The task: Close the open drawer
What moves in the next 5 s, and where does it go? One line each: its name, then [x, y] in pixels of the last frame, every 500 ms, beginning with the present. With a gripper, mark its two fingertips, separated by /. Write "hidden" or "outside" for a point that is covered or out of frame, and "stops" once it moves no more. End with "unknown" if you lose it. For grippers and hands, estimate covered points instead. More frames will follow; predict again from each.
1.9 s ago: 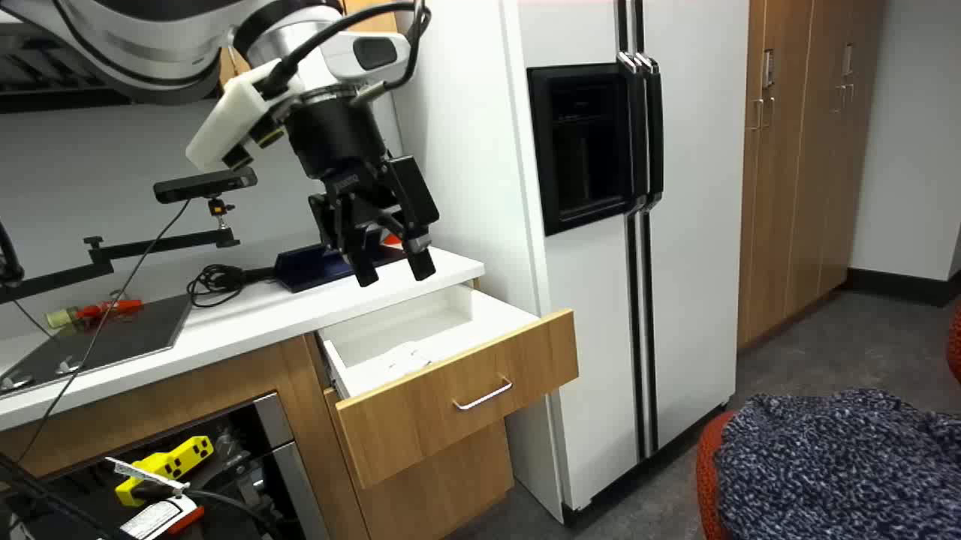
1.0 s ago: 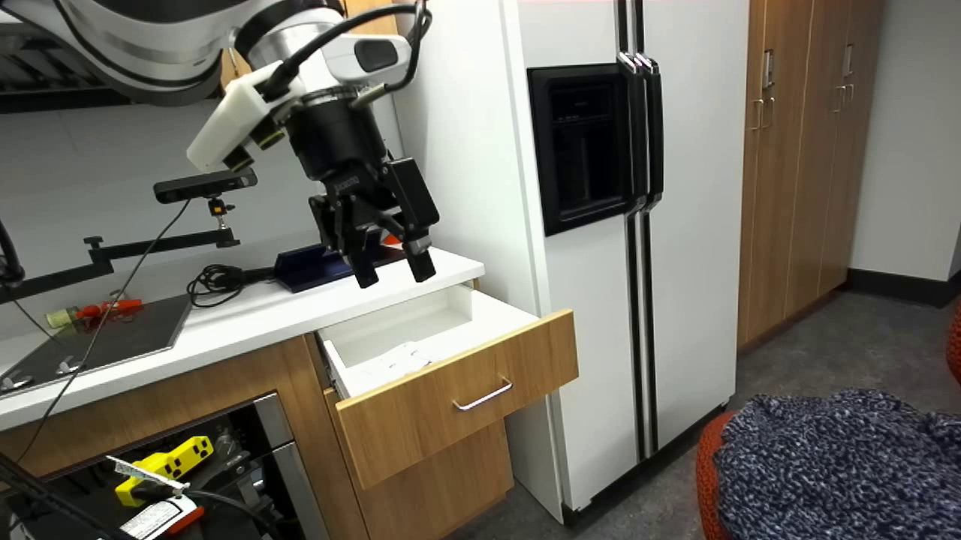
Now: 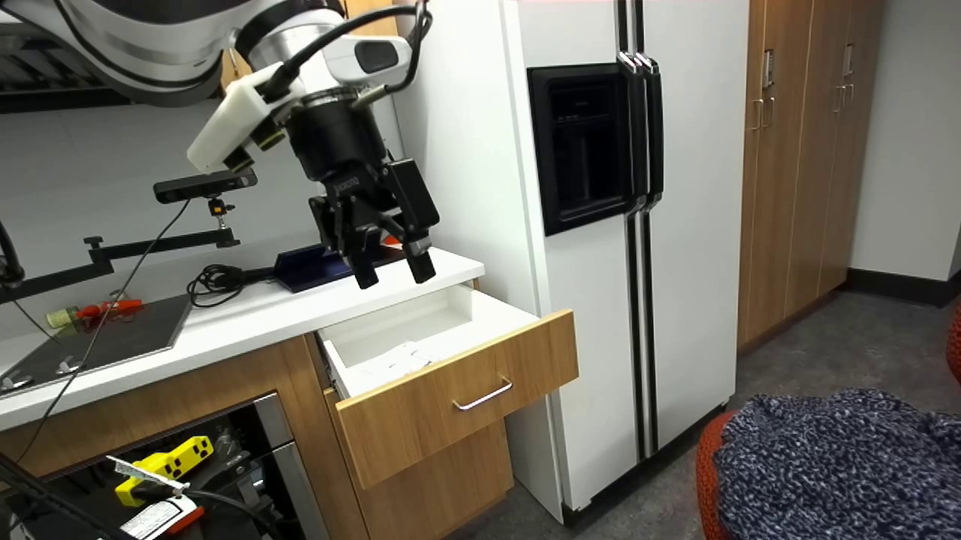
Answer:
gripper: [425, 279]/[372, 286] [424, 280]/[372, 286] [422, 281]/[372, 286] [422, 282]/[372, 286] [421, 287]/[371, 291] [419, 255]/[369, 263] [419, 226]/[369, 238] [425, 229]/[376, 241] [455, 276]/[406, 282] [483, 328]/[432, 330] [484, 345]/[434, 344]

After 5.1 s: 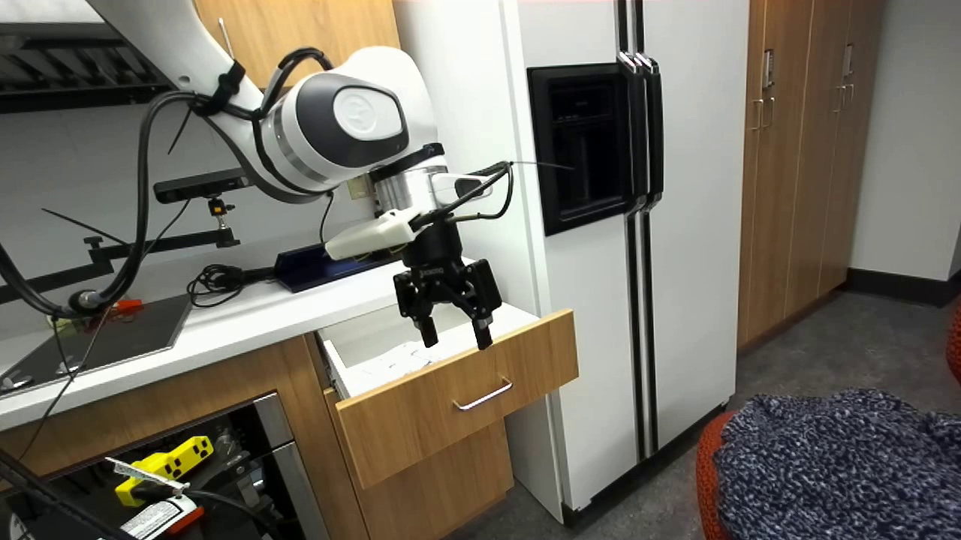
wooden drawer with metal handle: [444, 378] [444, 378] [444, 378] [444, 378] [444, 378] [443, 376] [440, 374] [435, 369] [428, 362] [423, 358] [421, 356]
gripper: [484, 346]/[434, 345] [510, 349]/[459, 350] [537, 361]/[489, 361] [536, 382]/[511, 379] [515, 380]/[515, 379] [501, 374]/[500, 373] [487, 370]/[486, 370] [469, 358]/[468, 358] [452, 347]/[452, 347] [435, 340]/[435, 340] [422, 335]/[421, 335]

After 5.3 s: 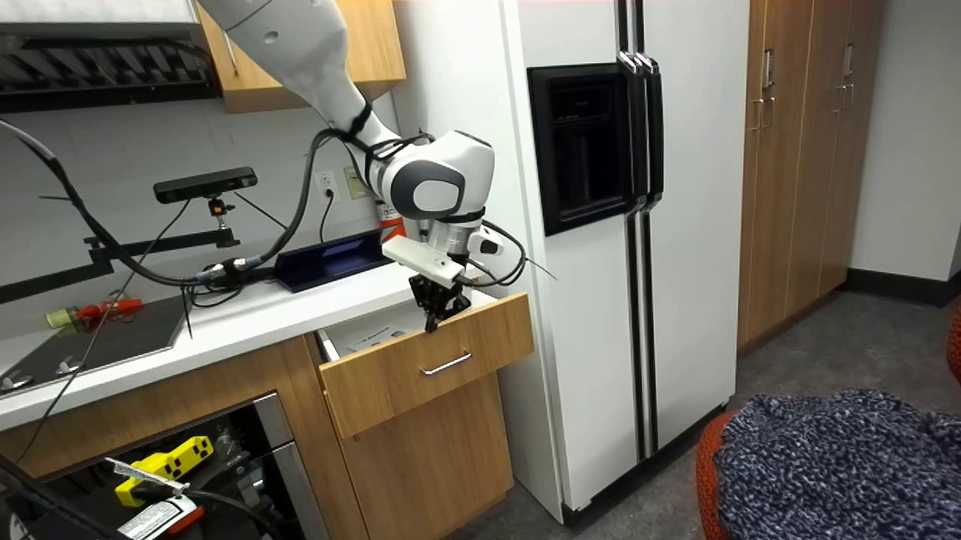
wooden drawer with metal handle: [420, 355] [420, 355] [420, 355] [420, 355] [420, 355] [420, 355] [420, 355] [420, 355] [418, 353] [412, 344] [404, 336]
gripper: [431, 331]/[431, 331] [457, 344]/[457, 344] [473, 362]/[473, 361] [463, 351]/[462, 351] [450, 345]/[449, 345] [448, 345]/[448, 345] [448, 346]/[447, 346] [432, 350]/[432, 350] [445, 340]/[444, 340] [439, 331]/[439, 331] [424, 315]/[423, 315]

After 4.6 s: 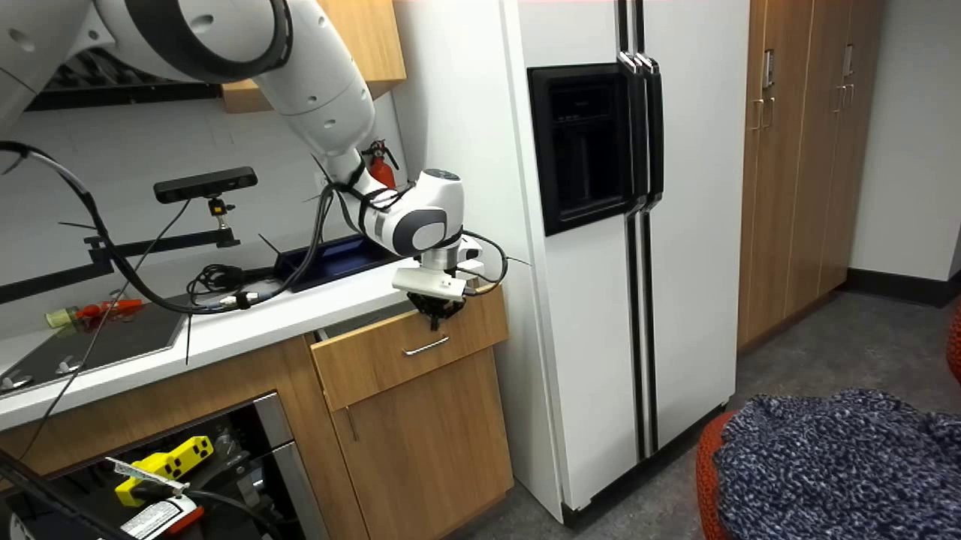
gripper: [436, 328]/[435, 328] [422, 314]/[422, 314] [420, 312]/[420, 312] [425, 309]/[425, 309] [436, 312]/[436, 312] [430, 295]/[430, 295] [413, 270]/[413, 270] [407, 262]/[406, 262] [420, 258]/[391, 261] [430, 250]/[384, 255] [430, 250]/[385, 255]

